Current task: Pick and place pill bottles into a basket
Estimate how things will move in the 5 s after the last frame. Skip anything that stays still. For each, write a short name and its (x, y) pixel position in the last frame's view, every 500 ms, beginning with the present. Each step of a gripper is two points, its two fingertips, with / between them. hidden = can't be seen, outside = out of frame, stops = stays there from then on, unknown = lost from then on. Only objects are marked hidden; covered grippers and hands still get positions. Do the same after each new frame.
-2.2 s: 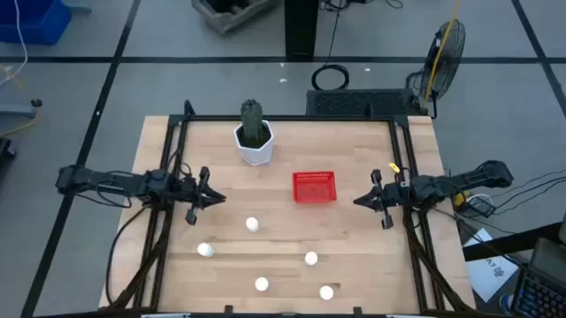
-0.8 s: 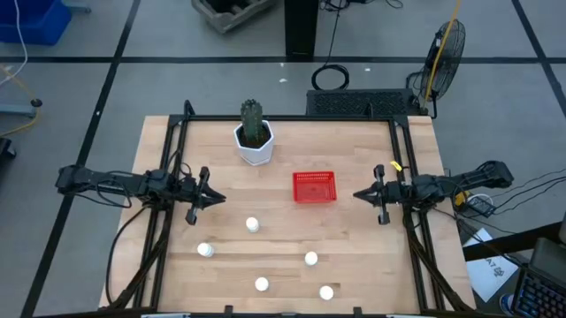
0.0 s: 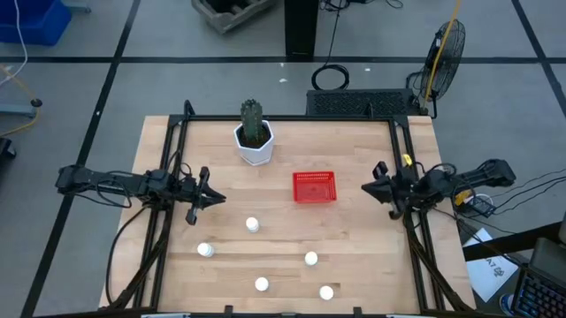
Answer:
white pill bottle: (326, 292) (326, 292) (326, 292) (326, 292) (326, 292) (326, 292) (326, 292) (326, 292) (324, 286) (318, 245) (313, 198)
robot's right gripper: (361, 189)/(361, 189) (346, 213)/(346, 213) (325, 273)/(325, 271) (323, 304)/(323, 281) (325, 305)/(326, 284) (324, 303)/(324, 284) (324, 305)/(324, 286) (324, 301)/(324, 289) (322, 297)/(322, 285) (315, 246)/(318, 236) (306, 198)/(311, 190)

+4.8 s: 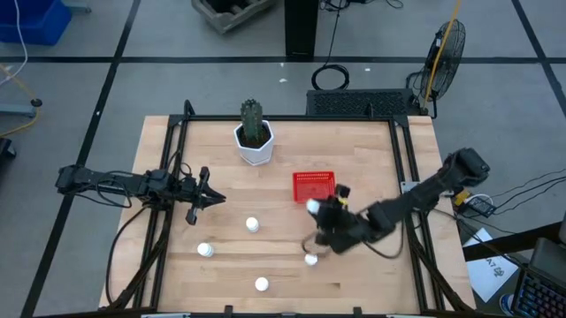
white pill bottle: (314, 207) (312, 184) (319, 182) (322, 182) stops
robot's right gripper: (309, 209)/(313, 199) (307, 184)/(312, 176) (315, 180)/(320, 174) (317, 180)/(322, 174) (316, 183)/(321, 176) (316, 183)/(321, 176) (314, 183)/(319, 175) (310, 186)/(314, 175) (307, 220)/(306, 207) (312, 256)/(308, 242) (312, 261)/(308, 247)

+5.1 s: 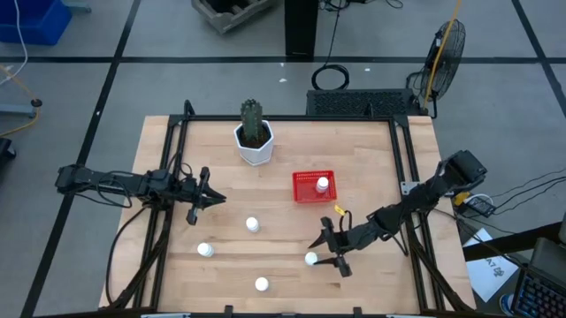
white pill bottle: (311, 259) (312, 260) (312, 261) (308, 256) (302, 227) (301, 190) (303, 183) stops
robot's right gripper: (312, 263)/(308, 248) (310, 268)/(306, 253) (311, 268)/(307, 255) (309, 268)/(306, 256) (298, 227)/(299, 217) (298, 185)/(302, 177) stops

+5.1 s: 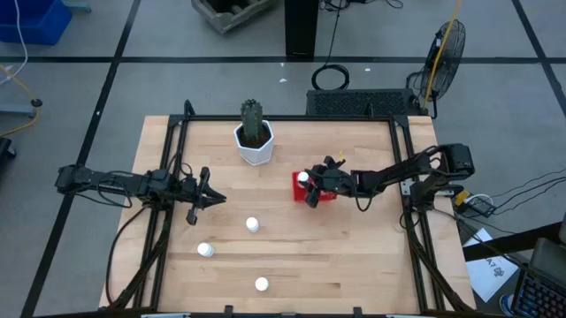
robot's left gripper: (226, 199)/(226, 201) (227, 199)/(226, 201) (227, 199)/(226, 201) (226, 199)/(226, 201) (227, 199)/(226, 201) (226, 199)/(226, 201) (226, 199)/(226, 201) (226, 199)/(226, 201) (225, 193)/(224, 195) (231, 202)/(230, 204) (244, 222)/(244, 224)
robot's right gripper: (298, 180)/(302, 172) (298, 181)/(302, 173) (298, 184)/(302, 176) (298, 184)/(302, 176) (297, 185)/(302, 175) (294, 185)/(299, 172) (308, 212)/(308, 211) (327, 234)/(327, 234) (356, 217)/(356, 217) stops

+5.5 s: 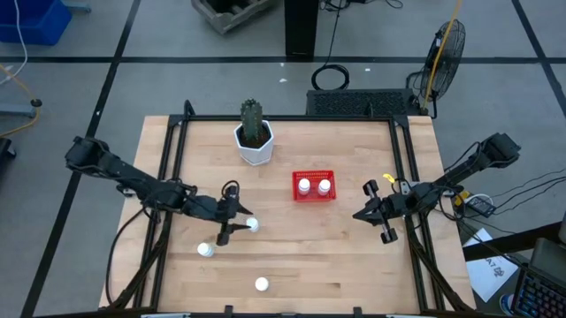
white pill bottle: (252, 224) (252, 224) (252, 224) (252, 224) (261, 214) (273, 199) (293, 195) (311, 194) stops
robot's left gripper: (253, 215)/(251, 227) (252, 213)/(251, 232) (254, 213)/(253, 232) (254, 216)/(253, 229) (260, 210)/(260, 219) (272, 193)/(272, 201) (293, 189)/(292, 198) (313, 188)/(312, 198) (314, 182)/(314, 192) (313, 184)/(313, 193) (312, 186)/(312, 196)

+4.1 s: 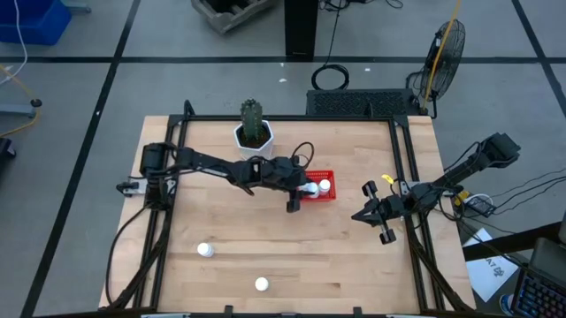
robot's left gripper: (313, 183)/(314, 193) (313, 184)/(313, 193) (312, 187)/(312, 196) (313, 186)/(313, 198) (310, 181)/(310, 193) (270, 230)/(264, 243) (257, 266)/(251, 280) (264, 277)/(256, 292) (268, 271)/(257, 293) (268, 276)/(259, 294) (268, 277)/(261, 291)

